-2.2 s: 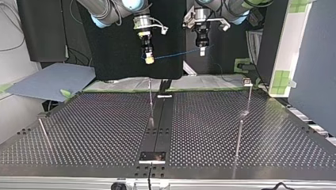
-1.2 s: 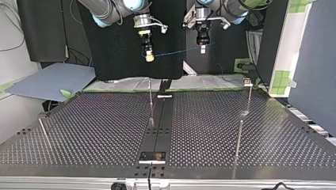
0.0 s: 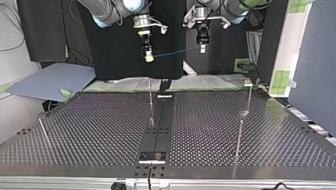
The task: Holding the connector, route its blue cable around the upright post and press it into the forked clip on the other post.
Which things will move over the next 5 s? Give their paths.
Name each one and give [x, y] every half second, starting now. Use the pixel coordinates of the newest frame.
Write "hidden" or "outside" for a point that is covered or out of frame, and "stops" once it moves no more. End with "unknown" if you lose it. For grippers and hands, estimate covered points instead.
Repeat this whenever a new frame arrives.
blue cable with connector: [194, 48] [195, 55] [197, 62] [198, 69] [202, 80] [206, 91] [210, 104] [214, 118] [218, 123] [222, 129] [219, 128]
robot's left gripper: [203, 52] [203, 52] [207, 63] [217, 71] [228, 83] [249, 97] [263, 117] [266, 134] [284, 157] [297, 165] [277, 155]
robot's right gripper: [150, 58] [151, 62] [152, 74] [148, 87] [148, 93] [147, 101] [154, 107] [156, 116] [162, 118] [160, 118] [156, 119]

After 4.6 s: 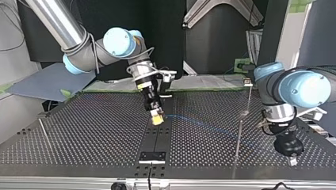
blue cable with connector: [223, 130] [219, 128] [215, 125] [212, 124] [210, 122] [209, 117] [207, 115] [207, 111] [206, 108] [205, 105] [203, 103]
robot's left gripper: [292, 163] [276, 154] [265, 148] [258, 142] [245, 135] [240, 135] [240, 137] [240, 137] [240, 137] [240, 136] [244, 130]
robot's right gripper: [159, 119] [156, 119] [155, 116] [154, 110] [155, 107] [158, 101] [156, 95] [158, 83] [155, 78] [150, 74] [145, 67]

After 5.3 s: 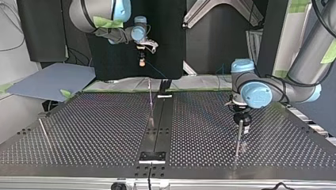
blue cable with connector: [202, 102] [200, 100] [199, 97] [201, 94] [203, 91] [204, 88] stops
robot's right gripper: [143, 62] [138, 55] [134, 49] [134, 52] [131, 56] [129, 54] [125, 56] [122, 66] [119, 73] [114, 76] [115, 74]

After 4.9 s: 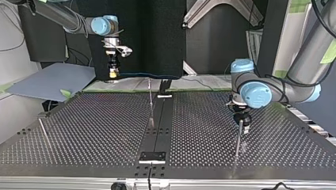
blue cable with connector: [205, 86] [205, 84] [205, 83] [205, 81] [205, 81] [206, 80] stops
robot's left gripper: [243, 130] [246, 127] [252, 124] [254, 119] [258, 122] [254, 120] [255, 115] [249, 108] [258, 102] [252, 97] [266, 96]

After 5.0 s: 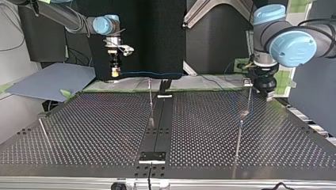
robot's left gripper: [266, 96] [281, 102] [260, 106] [247, 102] [249, 95] [257, 90] [262, 89] [262, 91] [253, 96] [237, 91] [232, 96]

